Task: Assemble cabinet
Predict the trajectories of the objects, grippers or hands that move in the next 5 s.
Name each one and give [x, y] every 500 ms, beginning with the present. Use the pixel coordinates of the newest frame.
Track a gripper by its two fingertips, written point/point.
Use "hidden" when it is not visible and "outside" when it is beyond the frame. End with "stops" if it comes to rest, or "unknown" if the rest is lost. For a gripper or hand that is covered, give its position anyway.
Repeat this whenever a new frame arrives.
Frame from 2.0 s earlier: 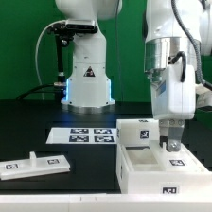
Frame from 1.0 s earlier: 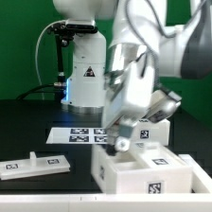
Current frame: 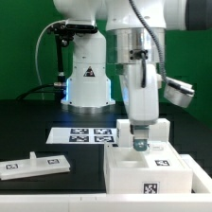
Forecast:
white cabinet body: [148, 170] [148, 170] [148, 170] [148, 171] [152, 172] [161, 172] stops
white cabinet door with handle: [159, 155] [159, 155] [159, 155] [160, 157] [163, 158] [173, 157] stops
gripper: [136, 135]/[141, 148] [155, 137]/[164, 151] [151, 148]/[157, 159] [152, 155]/[153, 156] [154, 155]/[155, 157] [168, 154]/[169, 155] [166, 152]/[169, 157] [132, 112]/[138, 120] [127, 116]/[138, 124] [67, 126]/[75, 133] [54, 130]/[57, 138]

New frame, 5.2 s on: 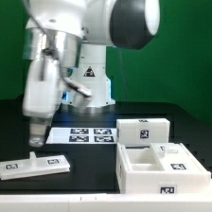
gripper: [42, 135]/[39, 144] [44, 139]/[24, 144] [38, 152]/[3, 145] [52, 152]/[20, 140] [60, 143]/[32, 121] [46, 151]/[20, 141] [37, 157]/[13, 156] [34, 157]/[4, 154] [43, 156]/[3, 144] [44, 151]/[1, 139] [45, 148]/[1, 136]

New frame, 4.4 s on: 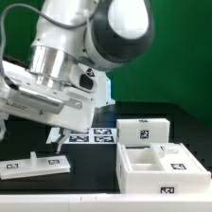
gripper: [48, 152]/[5, 141] [43, 150]/outside [56, 154]/[15, 149] [54, 154]/[11, 148] [59, 158]/[16, 155] [56, 157]/[13, 153] [39, 156]/[27, 154] [31, 154]/[31, 154] [37, 155]/[29, 155] [57, 155]/[22, 156] [57, 155]/[14, 154]

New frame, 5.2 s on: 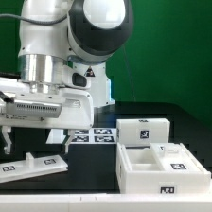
gripper: [57, 155]/[13, 154] [45, 154]/[24, 154] [32, 152]/[32, 152] [35, 144]/[24, 142] [46, 148]/[9, 142] [48, 151]/[2, 143] [47, 151]/[2, 143] [47, 150]/[1, 143] [41, 156]/outside [37, 156]/outside [34, 159]/outside

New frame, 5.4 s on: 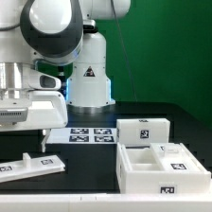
white cabinet door with handle: [28, 168] [26, 169] [24, 171] [23, 172] [23, 172] [23, 172] [23, 172] [24, 172] [28, 166] [34, 154] [36, 150]
gripper: [35, 154]/outside [40, 155]/outside [48, 157]/[6, 160] [44, 160]/[1, 161] [41, 158]/outside [47, 153]/[1, 149] [47, 164]/[1, 159] [38, 163]/[9, 160] [25, 161]/[21, 161] [36, 142]/[32, 142] [36, 143]/[32, 142]

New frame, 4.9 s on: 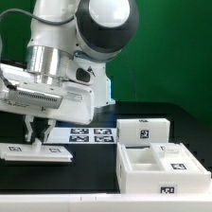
white cabinet door with handle: [36, 152] [35, 140] [34, 134] [35, 124] [52, 121] [72, 120] [93, 128] [107, 129] [112, 126] [120, 124] [137, 121]
gripper: [36, 142]/[32, 142] [36, 131]/[32, 130] [35, 132]/[32, 132] [38, 112]/[36, 111] [51, 113]/[51, 113] [69, 110]/[71, 110] [94, 116]/[97, 116] [100, 122]/[103, 122] [110, 113]/[113, 114] [127, 113]/[129, 113] [141, 113]/[142, 113]

